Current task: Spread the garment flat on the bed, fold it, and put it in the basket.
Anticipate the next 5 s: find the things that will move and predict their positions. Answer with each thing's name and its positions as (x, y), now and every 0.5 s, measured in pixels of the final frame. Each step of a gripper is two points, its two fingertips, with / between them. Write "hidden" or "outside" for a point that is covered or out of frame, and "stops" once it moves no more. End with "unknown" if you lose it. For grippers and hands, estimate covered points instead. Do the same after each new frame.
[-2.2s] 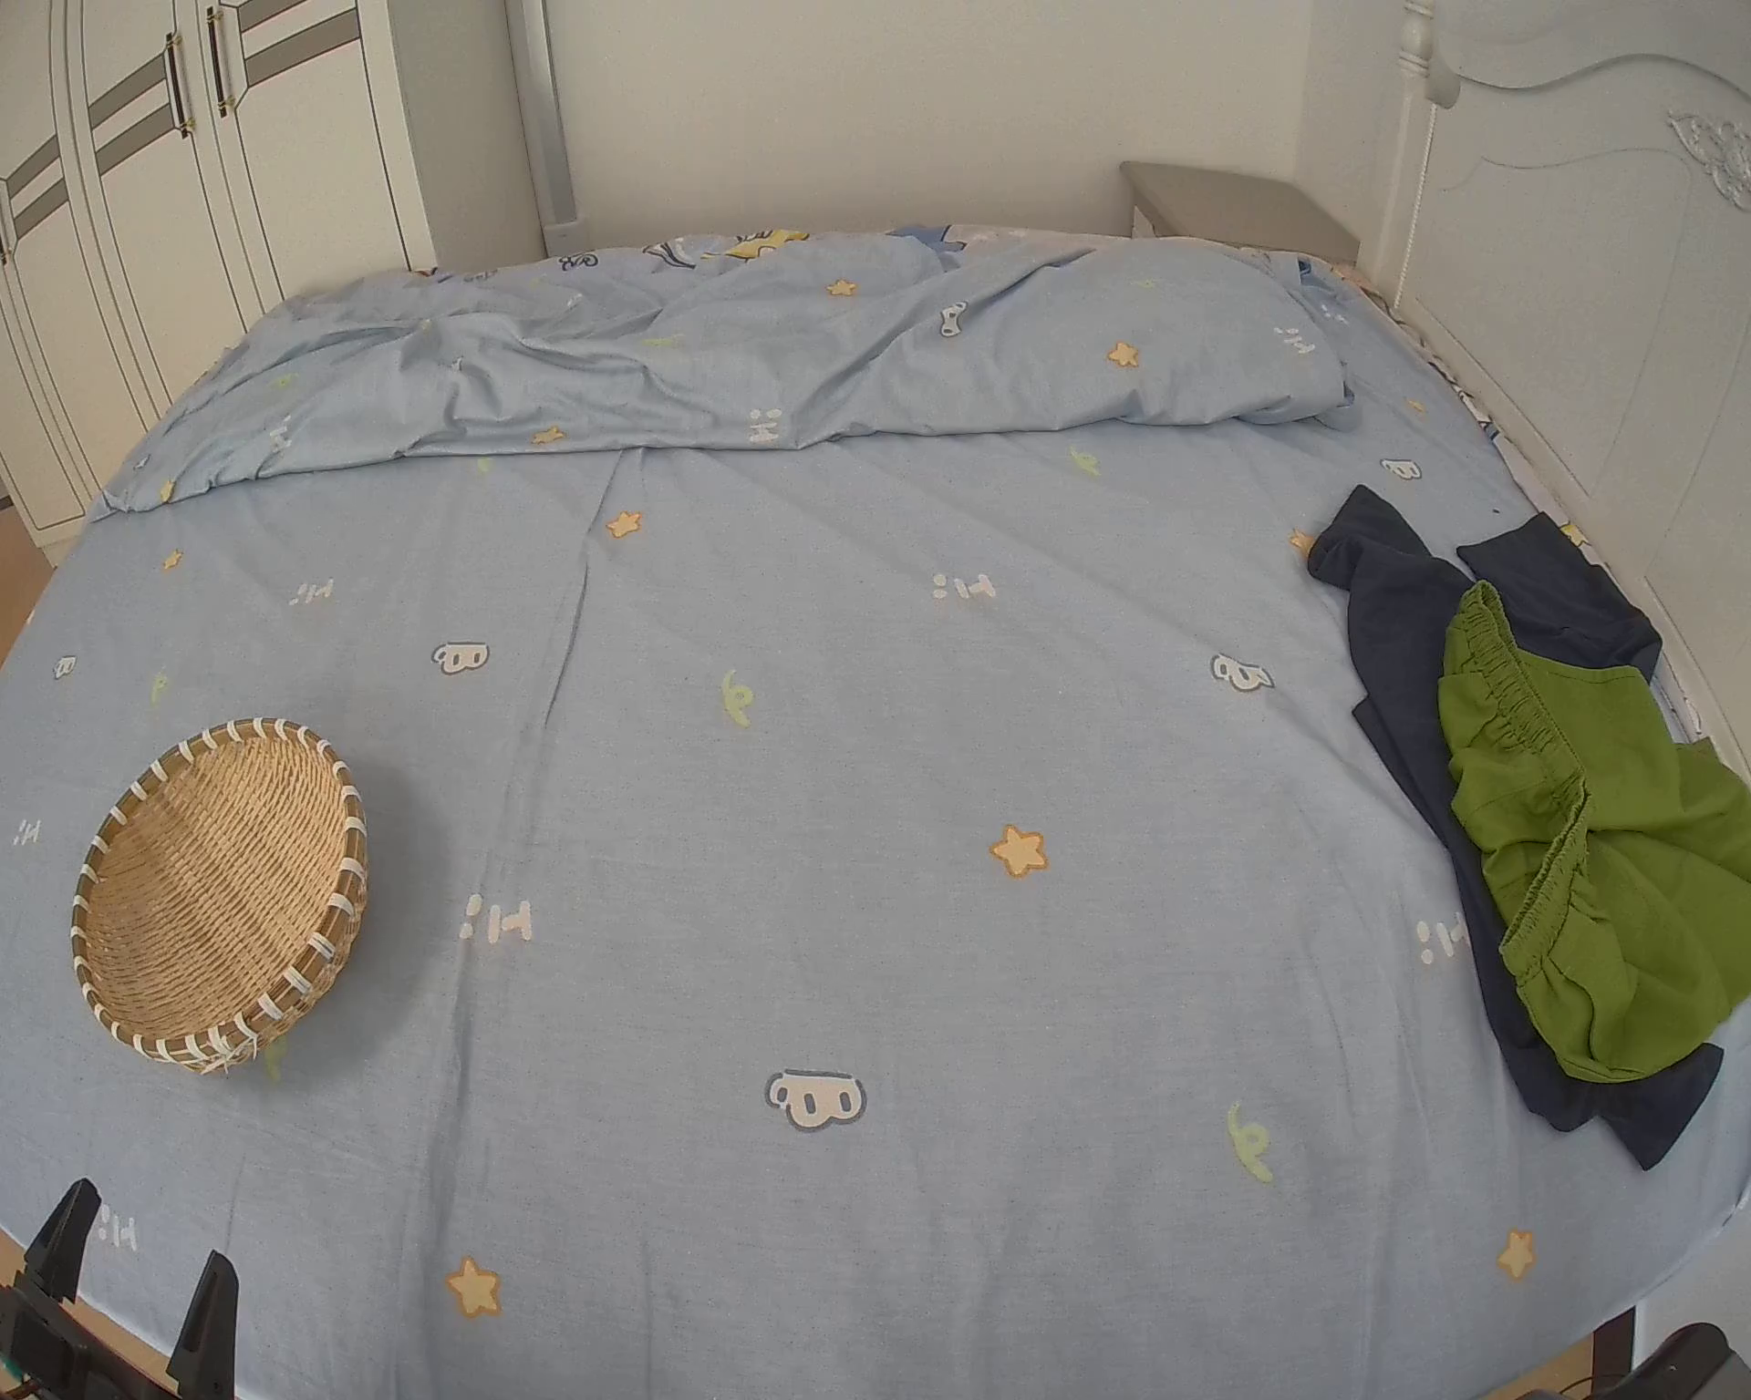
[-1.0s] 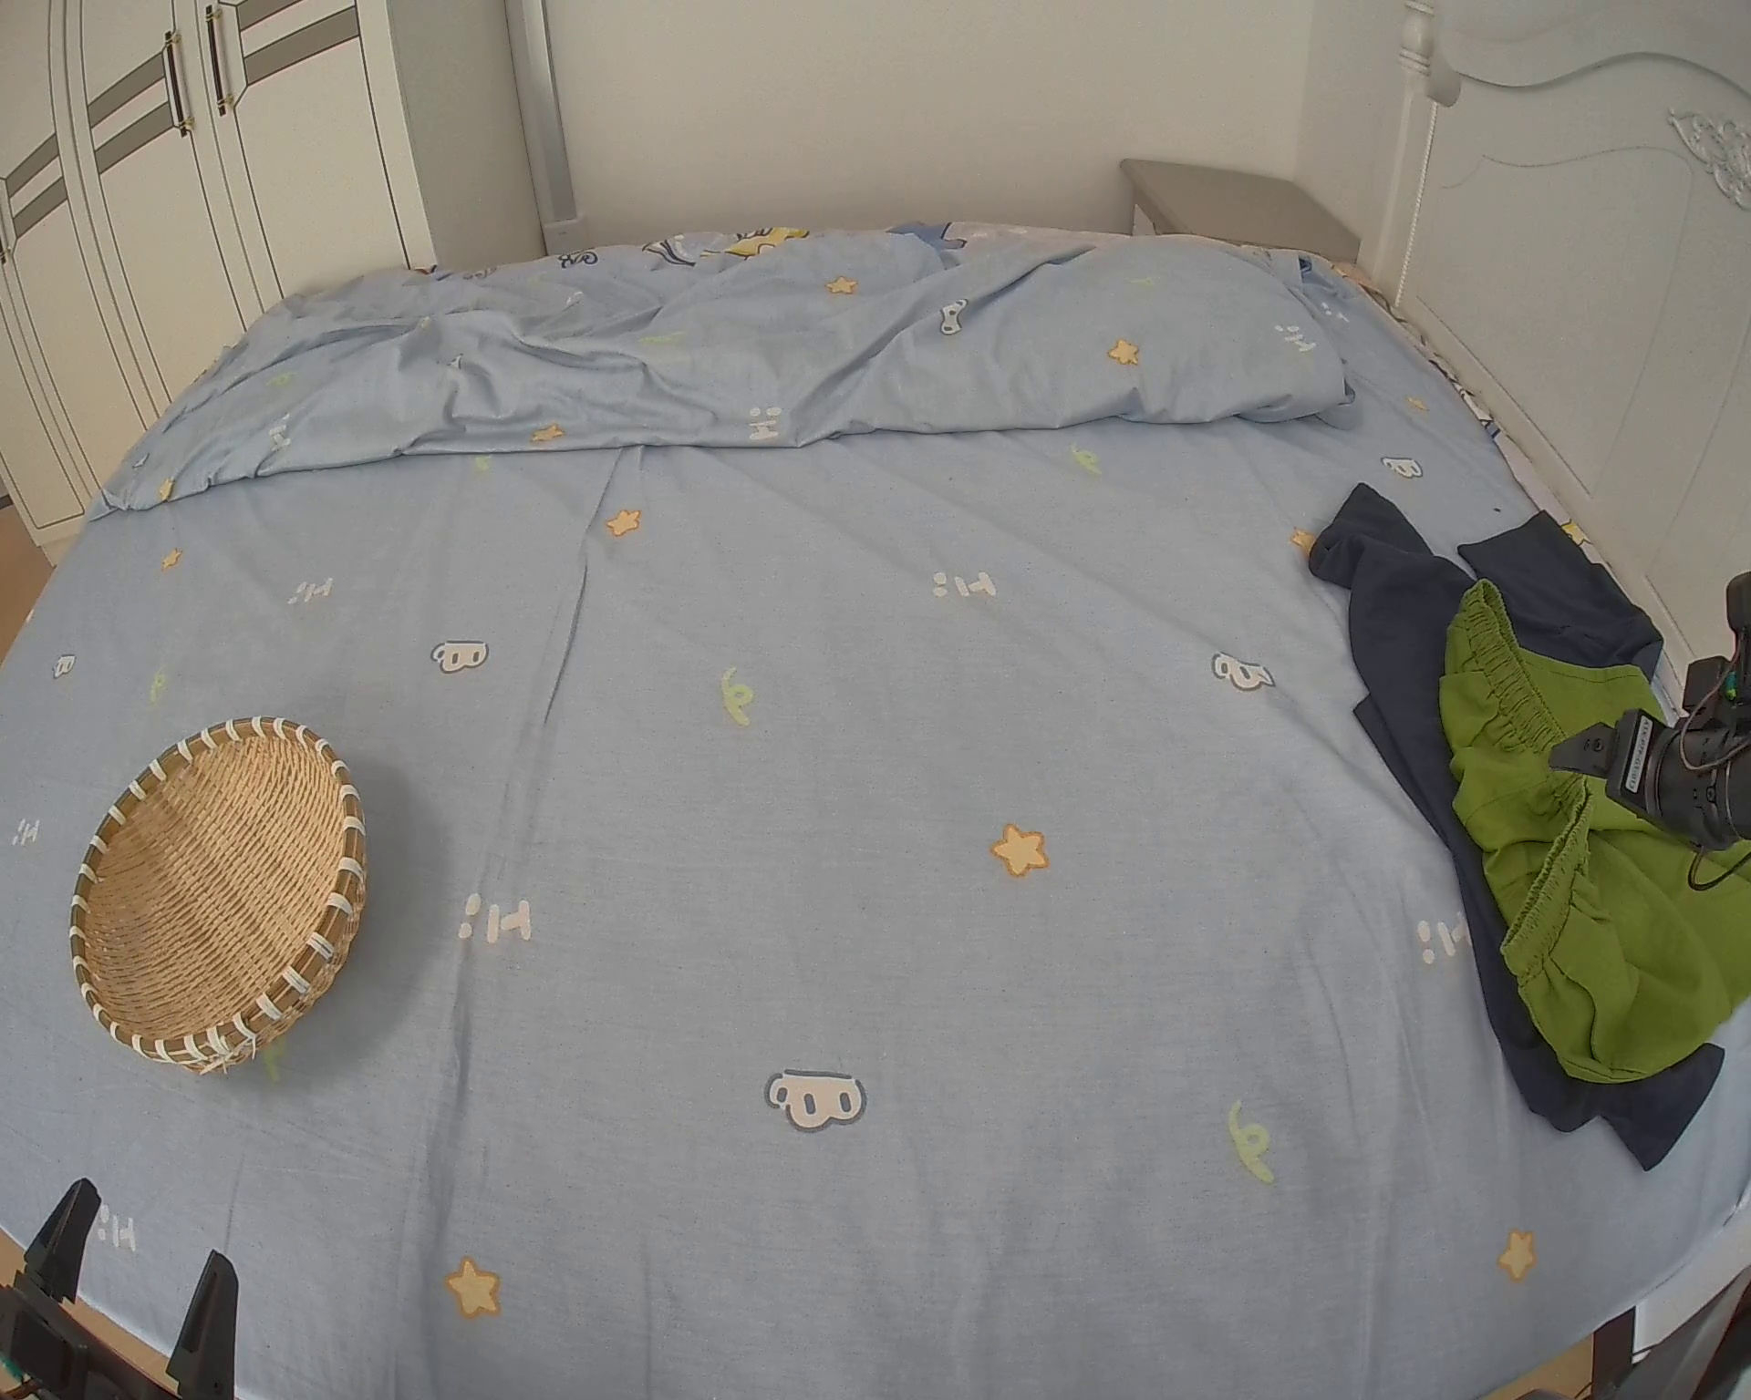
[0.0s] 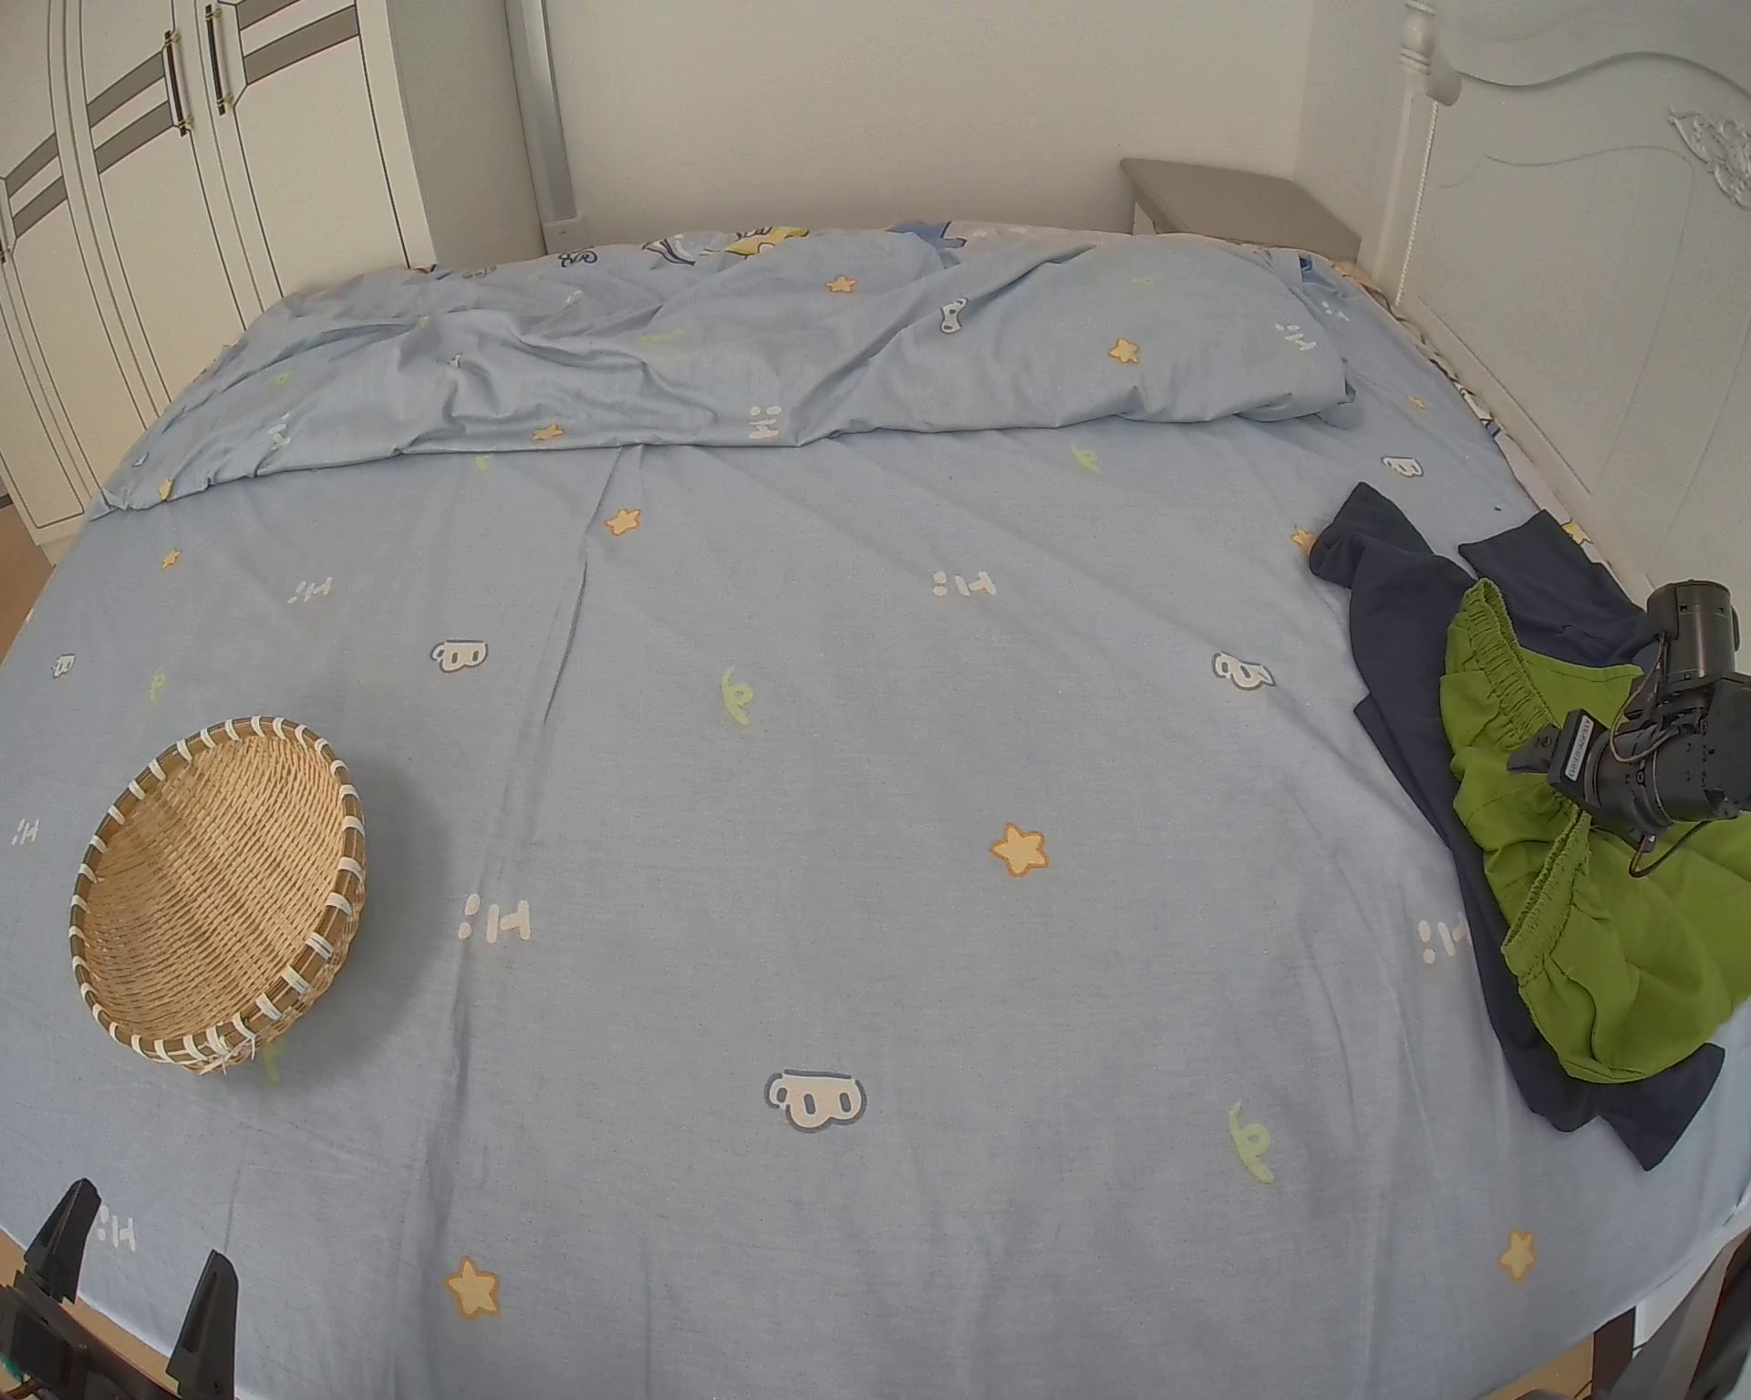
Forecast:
green shorts: (1603, 842) (1597, 843) (1572, 847) (1461, 851) (1253, 870) (1025, 937) (962, 971) (941, 995) stops
robot's left gripper: (85, 1175)/(211, 1249) (85, 1175)/(211, 1249) (85, 1175)/(211, 1249) (85, 1175)/(211, 1249) (85, 1175)/(211, 1249) (85, 1175)/(211, 1249) (85, 1175)/(211, 1249) (85, 1175)/(211, 1249) (85, 1174)/(211, 1249) (45, 1137)/(151, 1221) (260, 1133)/(318, 1175)
robot's right gripper: (1507, 769)/(1582, 820) (1539, 802)/(1548, 808) (1473, 770)/(1484, 775) (1300, 634)/(1314, 640) (977, 628)/(999, 633) (654, 679)/(680, 682) (512, 786)/(691, 794) (588, 863)/(793, 864) (917, 985)/(1083, 983) (1166, 1151)/(1263, 1146) (1244, 1124)/(1323, 1136)

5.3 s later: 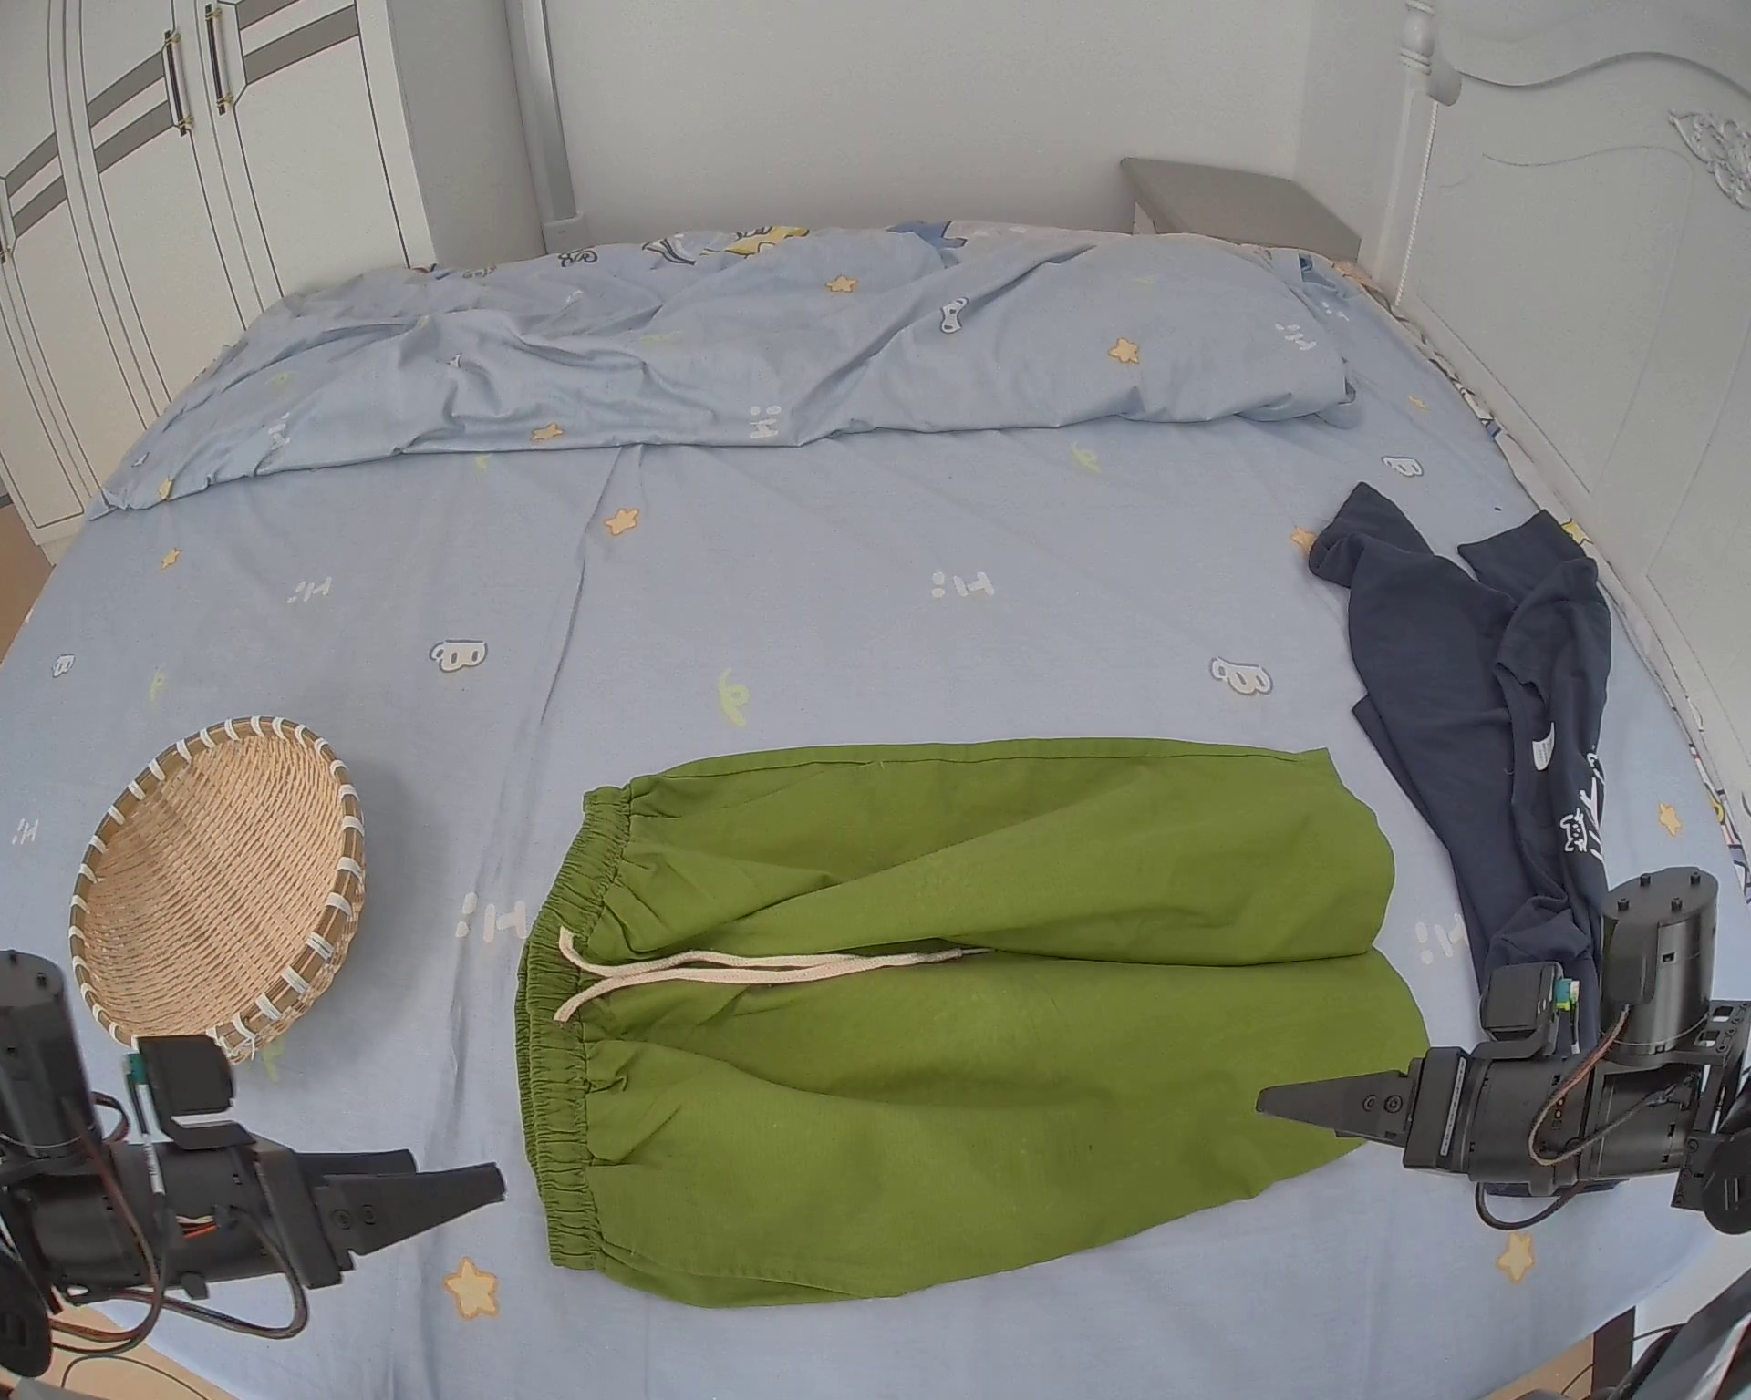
robot's left gripper: (401, 1148)/(480, 1166) (533, 1217)/(616, 1239) (558, 1211)/(640, 1230) (589, 1210)/(624, 1215) (551, 1221)/(557, 1219) (511, 1209)/(517, 1207) stops
robot's right gripper: (1252, 1104)/(1329, 1122) (1256, 1095)/(1330, 1116) (1257, 1091)/(1331, 1112) (1259, 1087)/(1333, 1109) (1264, 1098)/(1345, 1104) (1257, 1120)/(1341, 1121) (1299, 1125)/(1378, 1132) (1335, 1145)/(1395, 1164) (1312, 1173)/(1363, 1194) (1313, 1143)/(1350, 1181) (1316, 1132)/(1346, 1167)

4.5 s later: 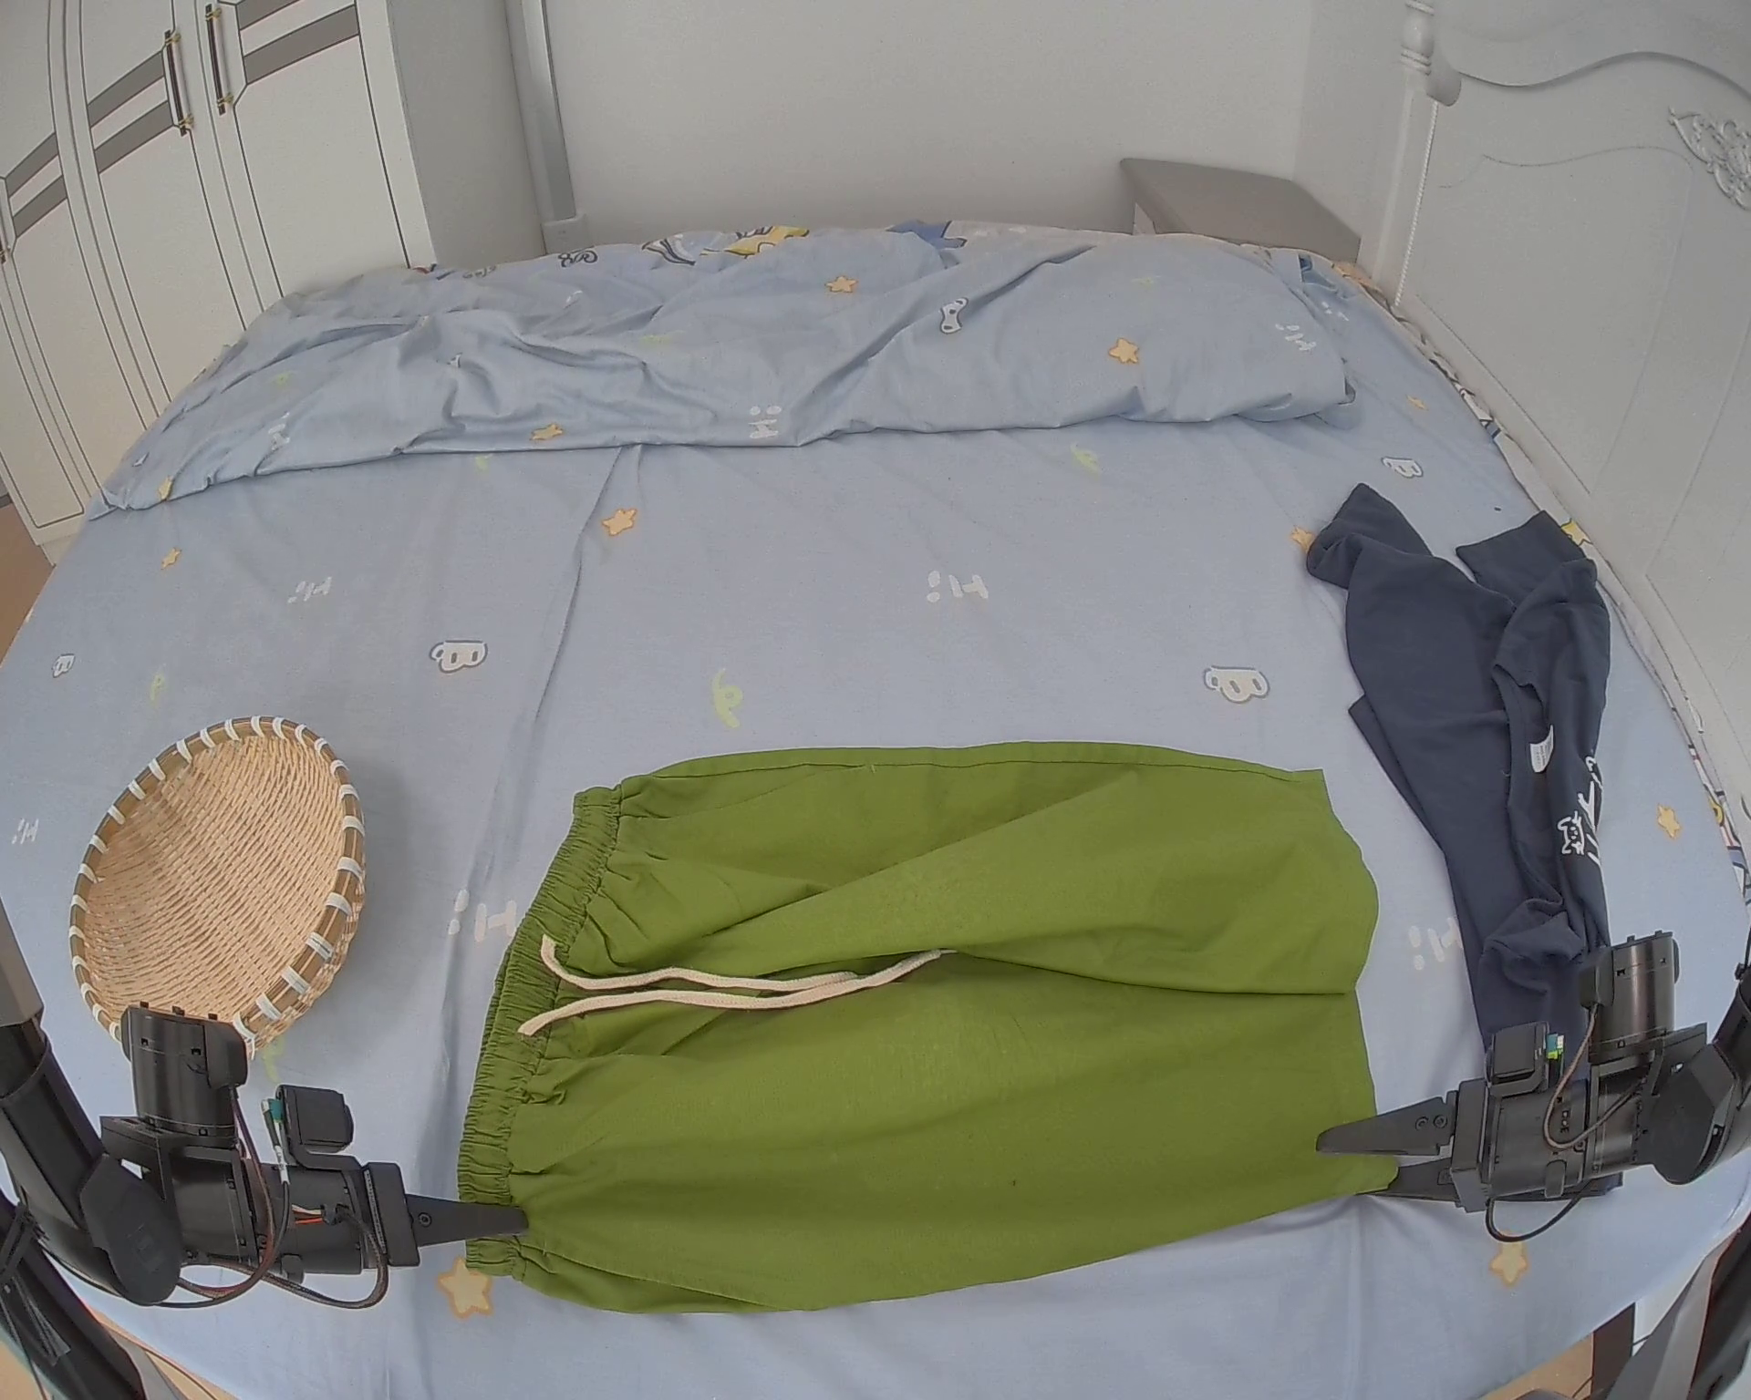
green shorts: (916, 1014) (916, 1014) (916, 1017) (916, 1053) (914, 1088) (908, 1113) stops
robot's left gripper: (505, 1210)/(511, 1208) (506, 1211)/(513, 1210) (496, 1210)/(502, 1208) (484, 1266)/(490, 1263) (462, 1299)/(469, 1299) (446, 1339)/(454, 1340) (442, 1341)/(463, 1344) (401, 1322)/(475, 1323) (324, 1080)/(385, 1054) (407, 807)/(471, 742) (497, 824)/(562, 765)
robot's right gripper: (1313, 1143)/(1350, 1181) (1316, 1132)/(1346, 1167) (1333, 1156)/(1336, 1159) (1334, 1232)/(1337, 1234) (1356, 1278)/(1361, 1278) (1355, 1312)/(1360, 1311) (1333, 1323)/(1375, 1314) (1337, 1291)/(1401, 1277) (1408, 1071)/(1464, 1059) (1363, 705)/(1421, 722) (1294, 740)/(1357, 755)

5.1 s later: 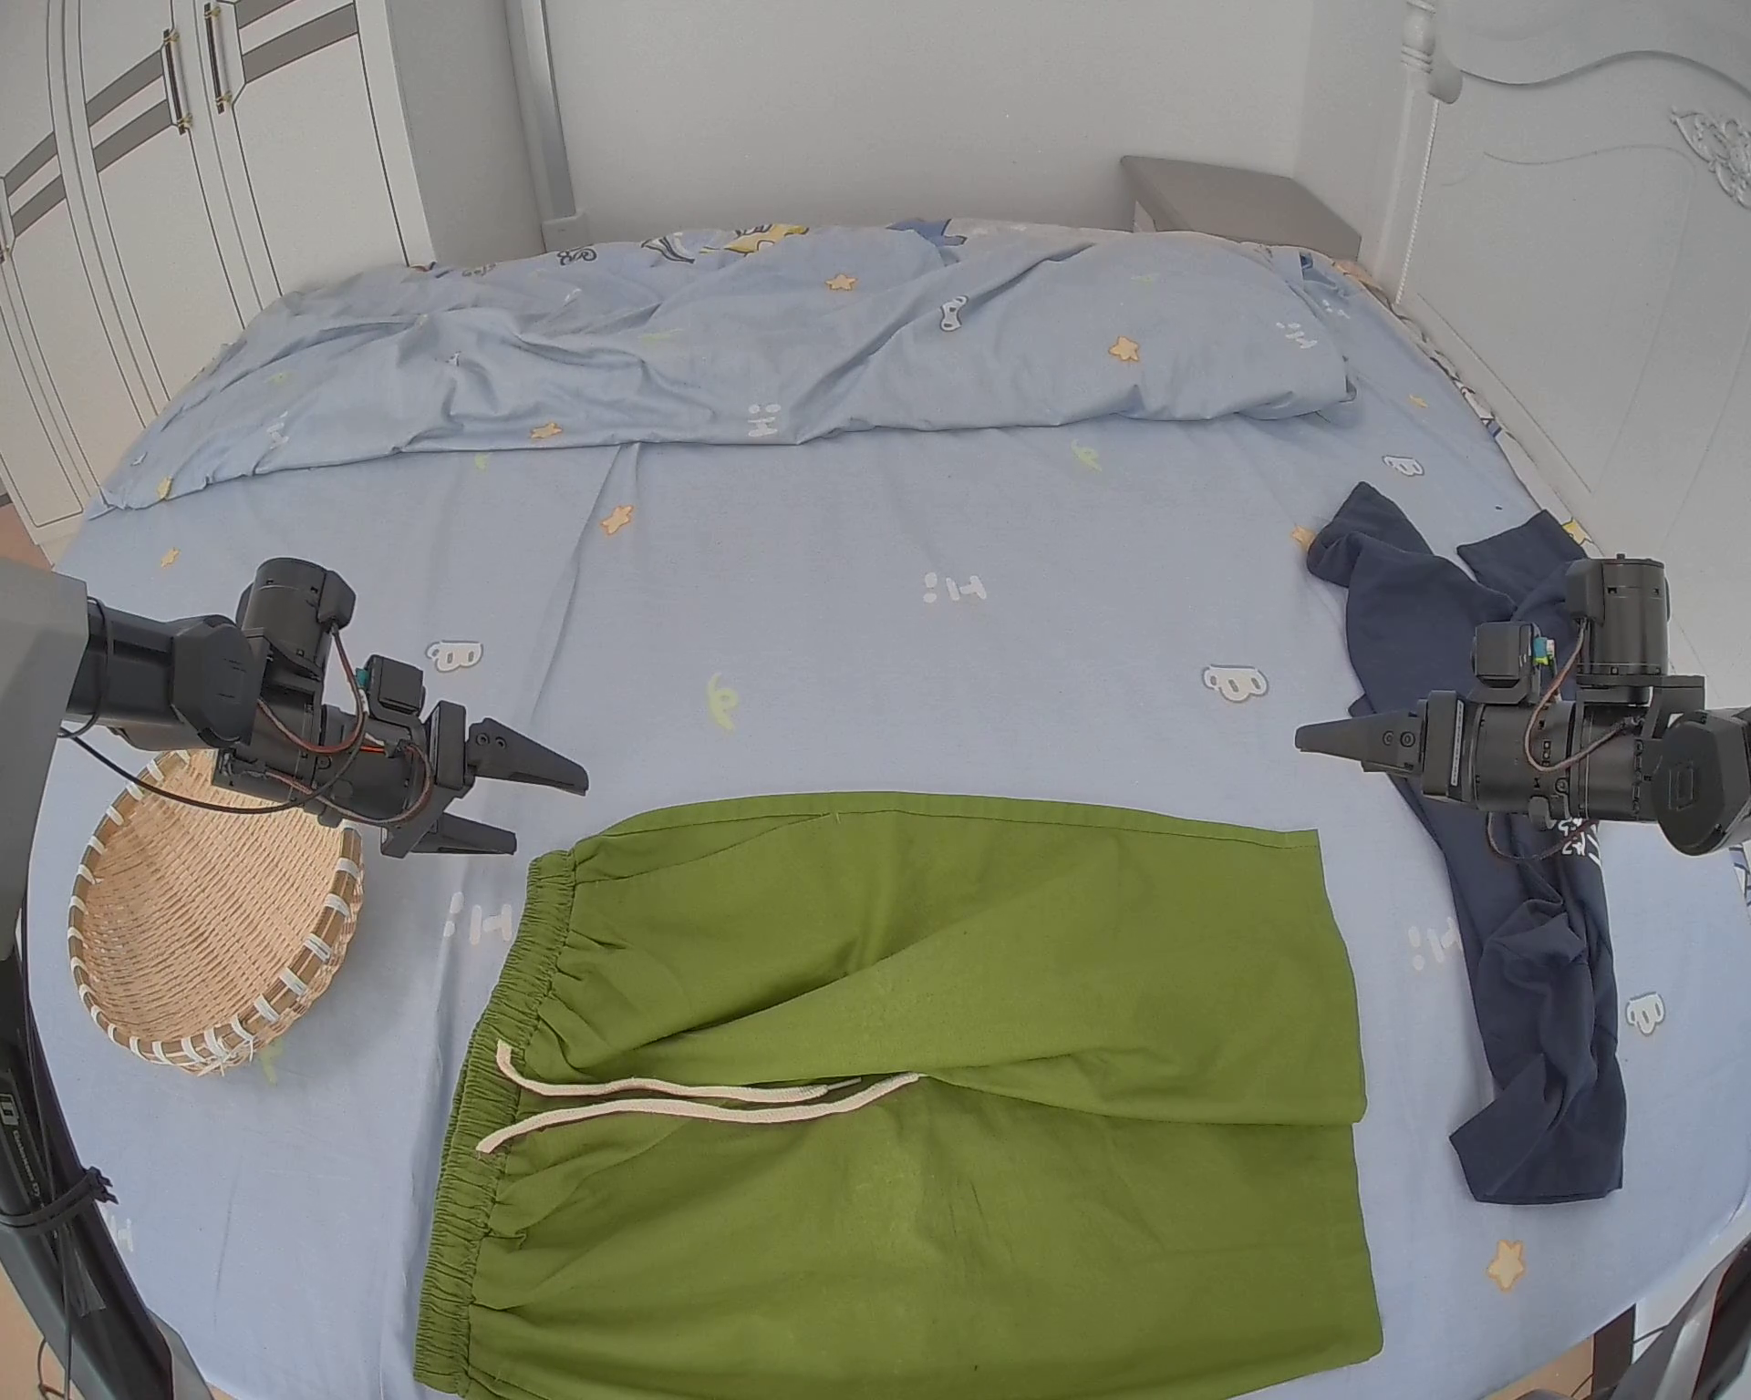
green shorts: (900, 1118) (900, 1118) (900, 1117) (900, 1117) (900, 1116) (902, 1094) (904, 1073) (905, 1045) (898, 1024) (896, 1041) (897, 1053)
robot's left gripper: (506, 832)/(572, 773) (538, 857)/(604, 802) (576, 844)/(586, 835) (557, 834)/(564, 828) (556, 832)/(564, 826) (549, 828)/(557, 821) (533, 813)/(541, 807) (506, 782)/(513, 776) (485, 761)/(492, 754) (479, 761)/(497, 746) (453, 764)/(515, 707)
robot's right gripper: (1293, 743)/(1356, 758) (1300, 736)/(1363, 754) (1288, 754)/(1351, 771) (1252, 792)/(1316, 808) (1228, 828)/(1292, 840) (1262, 840)/(1266, 841) (1262, 779)/(1268, 781) (1237, 640)/(1242, 642) (1207, 595)/(1213, 596) (1191, 619)/(1197, 620) (1156, 608)/(1230, 628)

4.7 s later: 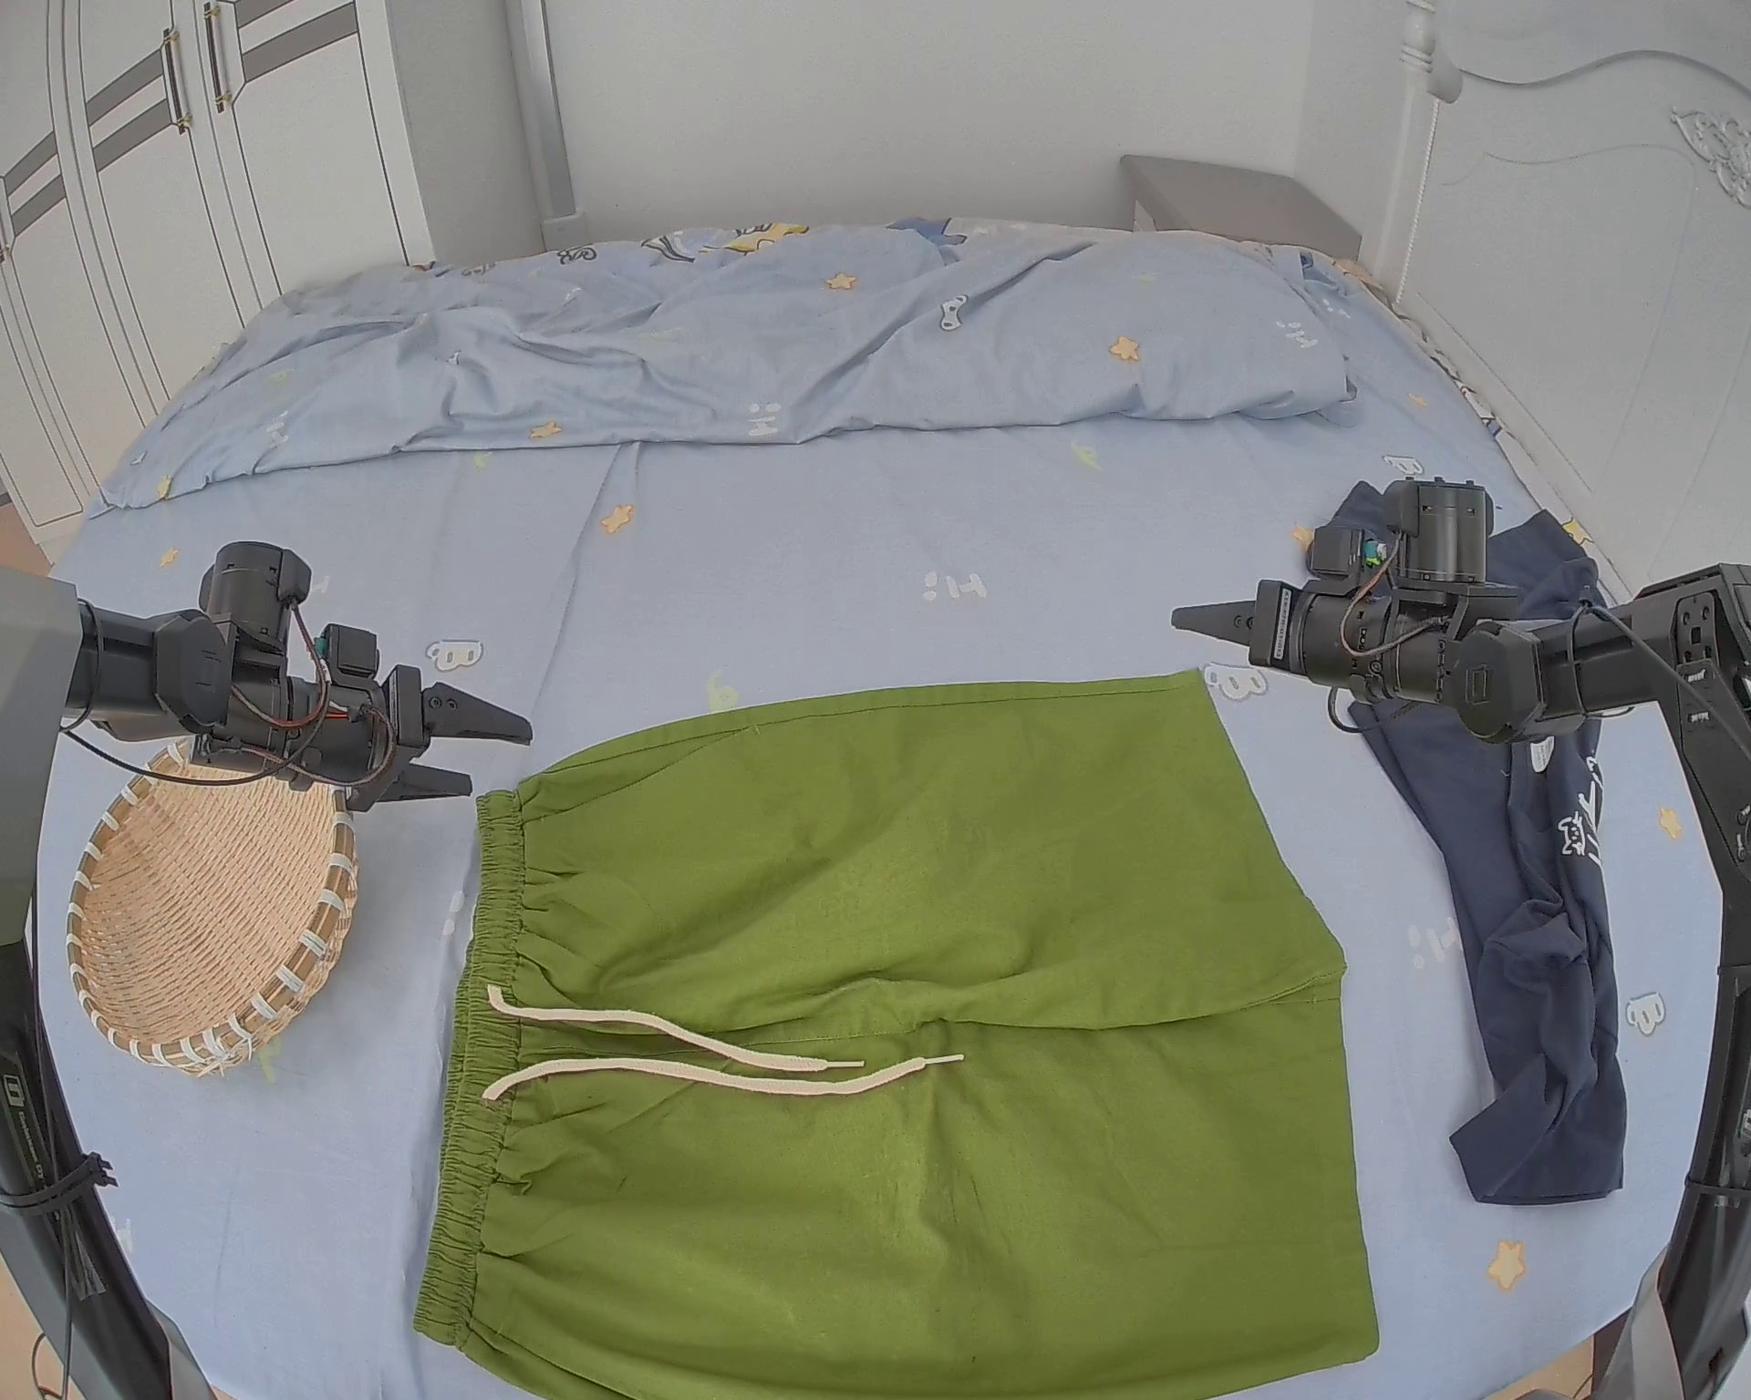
robot's left gripper: (461, 776)/(518, 724) (441, 753)/(503, 691) (405, 975)/(466, 895) (405, 1212)/(454, 1158) (408, 1290)/(464, 1275) (436, 1312)/(496, 1302) (436, 1330)/(504, 1325) (451, 1317)/(520, 1317) (476, 1321)/(483, 1321) (461, 1323)/(468, 1322) (461, 1324)/(468, 1323)
robot's right gripper: (1167, 622)/(1211, 632) (1179, 602)/(1253, 629) (1249, 816)/(1323, 839) (1322, 1108)/(1389, 1102) (1347, 1189)/(1404, 1179) (1352, 1188)/(1406, 1177) (1351, 1189)/(1406, 1178) (1352, 1187)/(1406, 1177) (1324, 1239)/(1386, 1223) (1297, 1364)/(1369, 1338) (1288, 1376)/(1361, 1349)

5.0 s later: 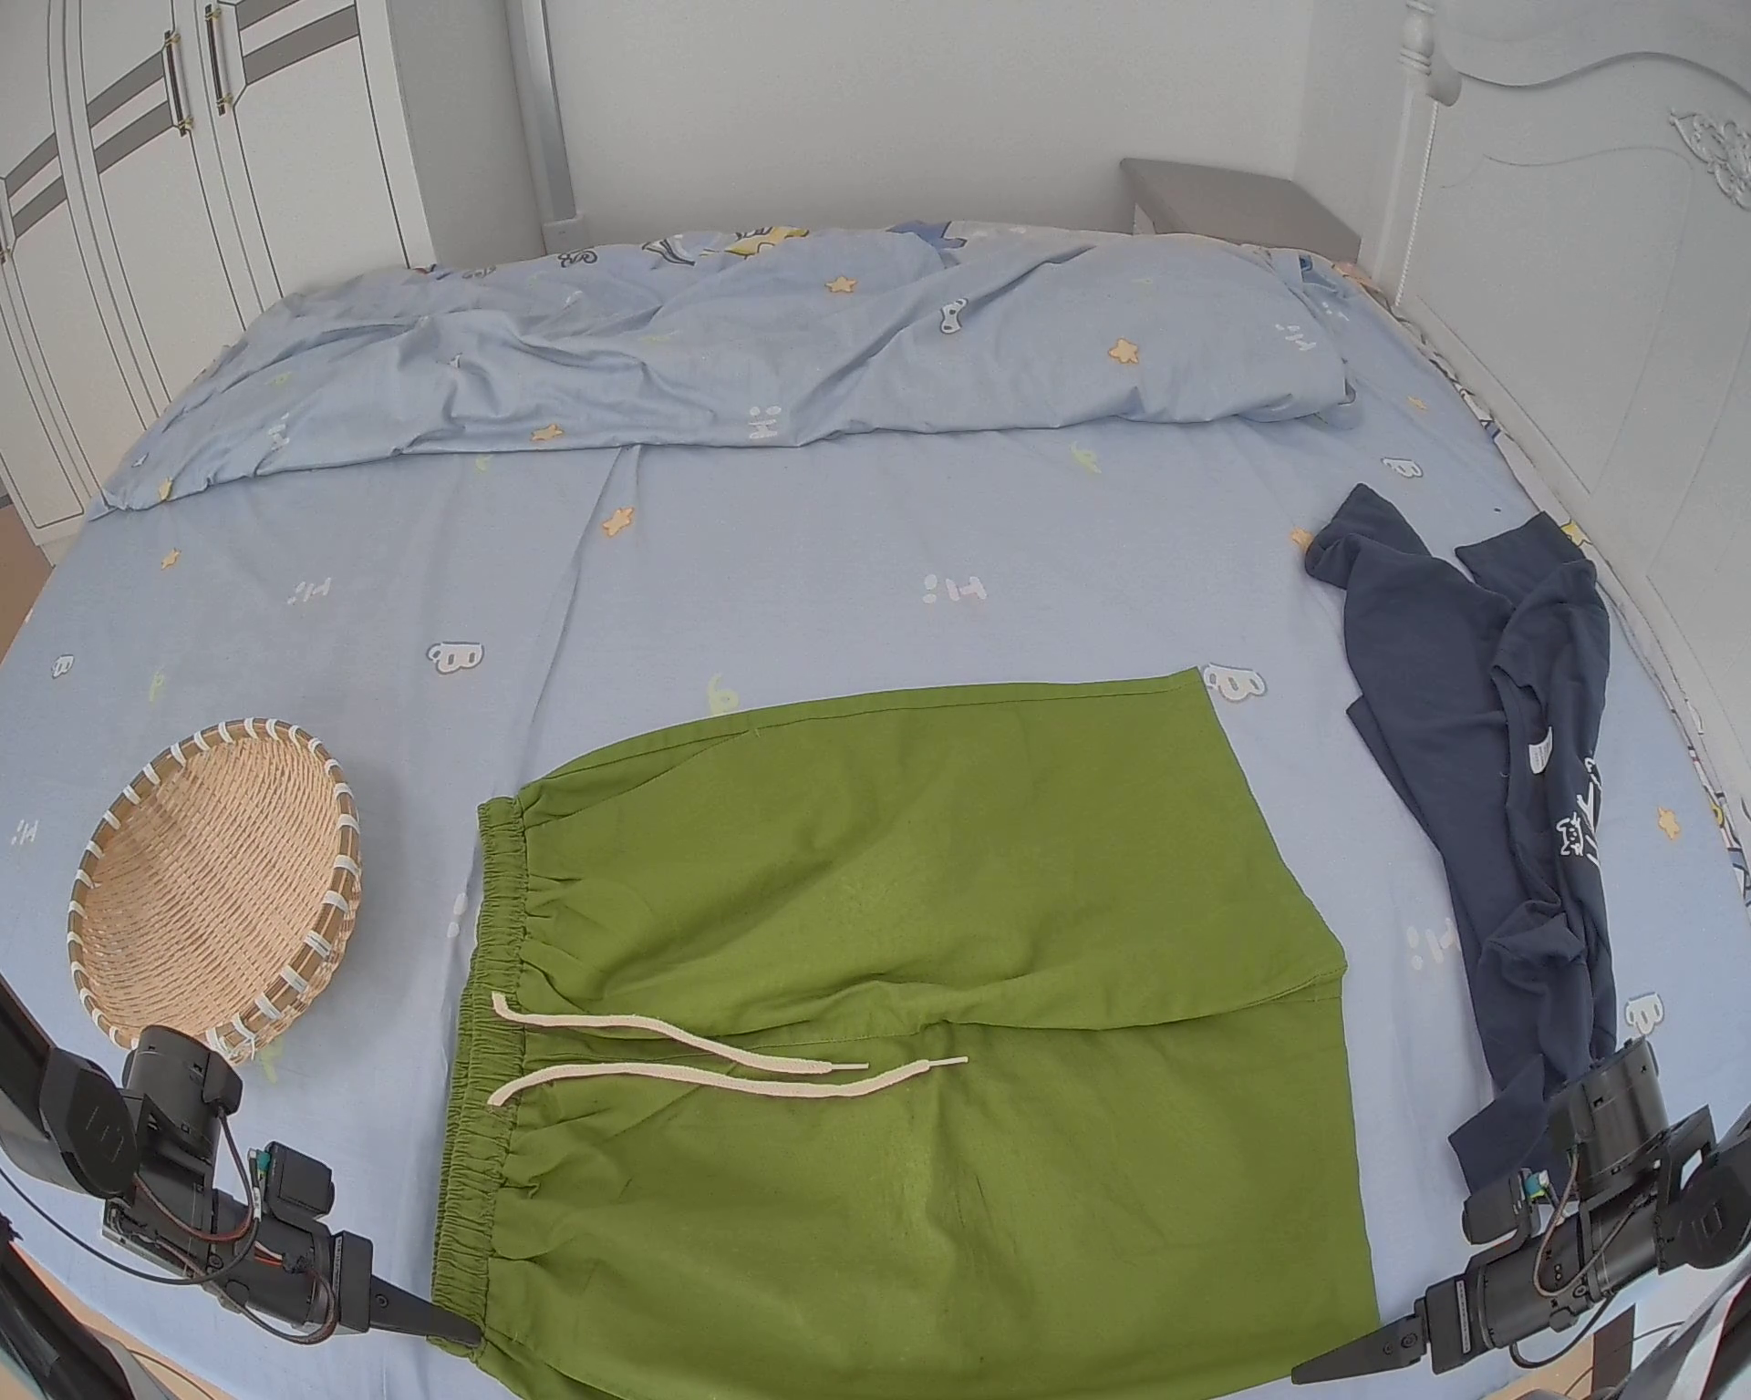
green shorts: (897, 1053) (897, 1053) (897, 1053) (897, 1053) (897, 1048) (889, 966) (899, 893) (908, 851) (914, 844) (938, 853) (958, 867)
robot's left gripper: (461, 1324)/(468, 1323) (461, 1324)/(468, 1324) (460, 1324)/(467, 1324) (457, 1322)/(464, 1321) (437, 1310)/(444, 1305) (390, 1121)/(396, 1111) (372, 898)/(378, 885) (405, 805)/(411, 792) (442, 789)/(448, 777) stops
robot's right gripper: (1288, 1376)/(1361, 1349) (1272, 1368)/(1345, 1342) (1272, 1351)/(1336, 1332) (1315, 1360)/(1320, 1359) (1327, 1318)/(1331, 1317) (1374, 1073)/(1377, 1075) (1396, 761)/(1400, 766) (1331, 632)/(1335, 639) (1316, 636)/(1321, 644) (1403, 682)/(1406, 690) (1401, 677)/(1405, 685)

